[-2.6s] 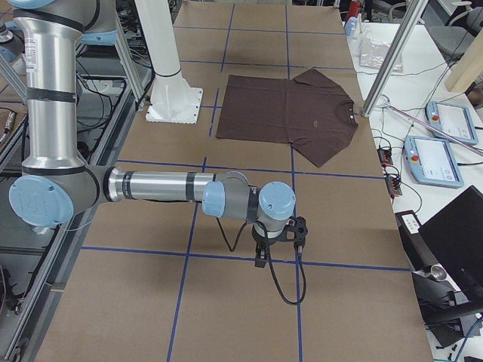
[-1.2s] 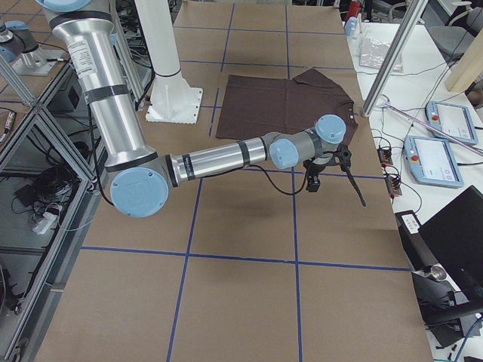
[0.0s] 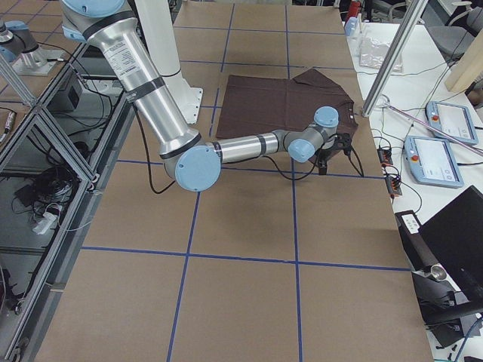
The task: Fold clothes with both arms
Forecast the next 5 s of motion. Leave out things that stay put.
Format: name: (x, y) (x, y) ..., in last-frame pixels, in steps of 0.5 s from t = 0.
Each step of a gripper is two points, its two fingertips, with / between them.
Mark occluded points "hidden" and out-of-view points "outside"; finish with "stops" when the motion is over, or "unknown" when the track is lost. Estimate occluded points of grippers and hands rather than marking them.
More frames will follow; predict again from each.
robot's left gripper: outside outside outside outside outside outside outside outside (302, 13)/(300, 18) (315, 39)/(316, 44) (324, 52)/(326, 59)
robot's right gripper: (320, 156)/(321, 173) (317, 152)/(319, 168) (316, 157)/(317, 171) (317, 160)/(317, 169) (319, 158)/(319, 159) (326, 125)/(326, 125) (320, 110)/(320, 111) (318, 105)/(320, 115) (321, 100)/(320, 115) (314, 108)/(313, 124) (306, 111)/(305, 128)

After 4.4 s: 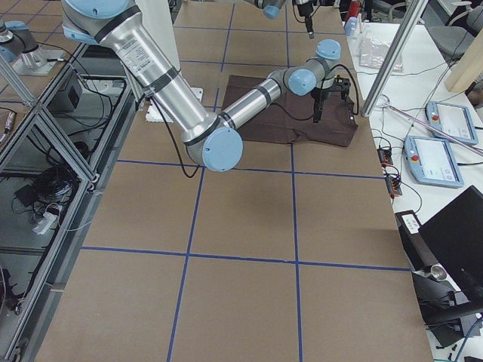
robot's left gripper: (311, 33)/(311, 38) (324, 49)/(326, 56) (320, 60)/(322, 67) (318, 62)/(320, 70) (315, 65)/(317, 73) stops
robot's right gripper: (317, 106)/(316, 121) (306, 111)/(305, 127) stops

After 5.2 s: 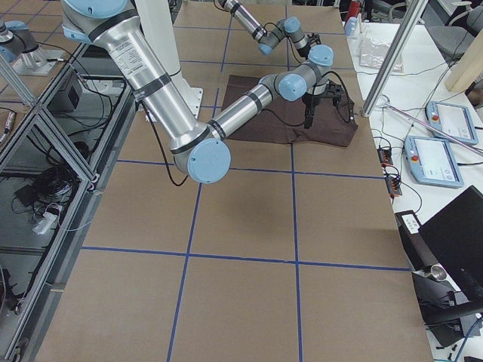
robot's left gripper: (313, 65)/(315, 73) (313, 66)/(315, 73) (315, 68)/(316, 72) (315, 69)/(315, 72) (314, 70)/(315, 73) (314, 72)/(314, 72) (316, 70)/(316, 70) (315, 88)/(315, 88) (316, 93)/(316, 94) (311, 88)/(314, 94) (296, 72)/(295, 78)
robot's right gripper: (308, 111)/(306, 128) (308, 111)/(307, 127) (309, 109)/(308, 125) (309, 110)/(308, 126) (309, 110)/(308, 126) (309, 110)/(308, 126) (309, 109)/(308, 126) (309, 109)/(308, 126) (309, 109)/(308, 126) (307, 108)/(306, 124) (281, 110)/(278, 126)

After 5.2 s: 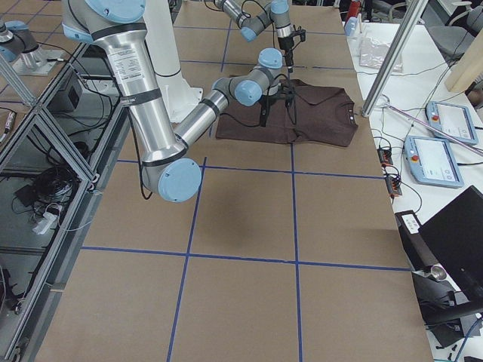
robot's left gripper: (292, 66)/(291, 73) (287, 61)/(285, 67) (286, 61)/(285, 67) (286, 61)/(285, 67) (286, 61)/(285, 67) (286, 61)/(285, 68) (283, 60)/(284, 66) (258, 60)/(262, 65) (238, 71)/(244, 78) (234, 74)/(240, 81) (233, 72)/(239, 80)
robot's right gripper: (267, 110)/(263, 126) (235, 117)/(230, 133) (223, 126)/(217, 140) (221, 130)/(216, 143) (221, 133)/(218, 140) (220, 135)/(220, 136) (220, 131)/(220, 132) (221, 123)/(221, 124) (223, 120)/(223, 120) stops

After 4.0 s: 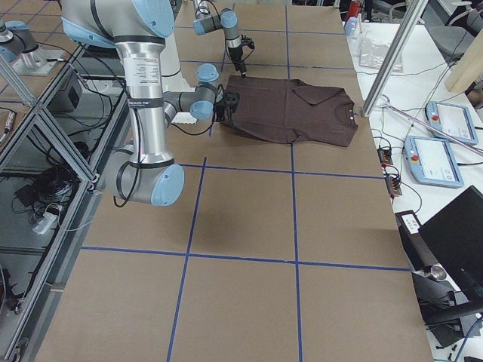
dark brown T-shirt: (289, 111) (289, 111) (290, 111) (290, 111) (290, 111) (289, 110) (288, 109) (281, 109) (274, 108) (266, 108) (273, 108)
robot's left gripper: (239, 71)/(245, 78) (234, 74)/(240, 81) (233, 72)/(239, 80) (232, 73)/(238, 80) (233, 77)/(235, 80) (233, 77)/(234, 78) (231, 75)/(231, 75) (208, 66)/(208, 66) (196, 56)/(196, 57) (218, 54)/(218, 54) (244, 53)/(244, 53)
robot's right gripper: (223, 120)/(223, 120) (224, 118)/(224, 119) (225, 118)/(225, 118) (226, 118)/(226, 118) (226, 118)/(226, 118) (226, 117)/(226, 118) (225, 114)/(224, 115) (207, 107)/(206, 107) (199, 103)/(199, 103) (232, 109)/(232, 110) (266, 118)/(266, 118)

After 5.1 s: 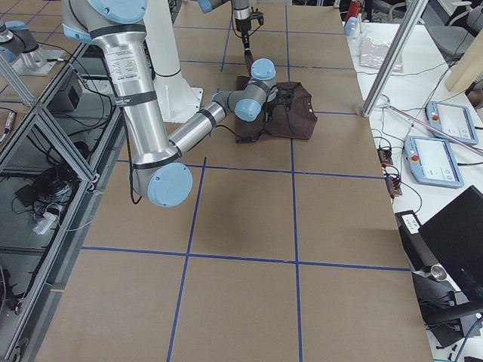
robot's left gripper: (248, 55)/(248, 55) (279, 61)/(279, 61) (295, 62)/(296, 63) (297, 64)/(297, 64) (297, 65)/(297, 66) (295, 64)/(298, 68) stops
robot's right gripper: (270, 118)/(270, 119) (289, 119)/(289, 119) (302, 118)/(302, 119) (312, 121)/(312, 121) (315, 121)/(315, 121) (313, 118)/(311, 125) (298, 111)/(295, 127) (273, 123)/(270, 138) (265, 129)/(262, 140) (264, 131)/(262, 142) (264, 133)/(261, 143)

